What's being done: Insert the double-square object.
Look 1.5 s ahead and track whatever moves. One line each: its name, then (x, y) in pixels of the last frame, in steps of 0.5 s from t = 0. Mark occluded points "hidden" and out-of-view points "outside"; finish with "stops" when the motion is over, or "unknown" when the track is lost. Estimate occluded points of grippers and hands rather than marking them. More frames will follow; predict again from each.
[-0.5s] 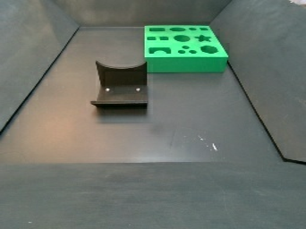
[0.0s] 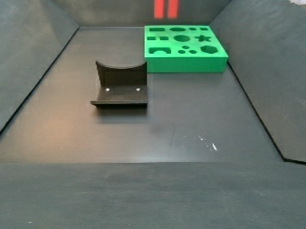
red double-square peg: (166, 7) (160, 15) (159, 17) (157, 18)

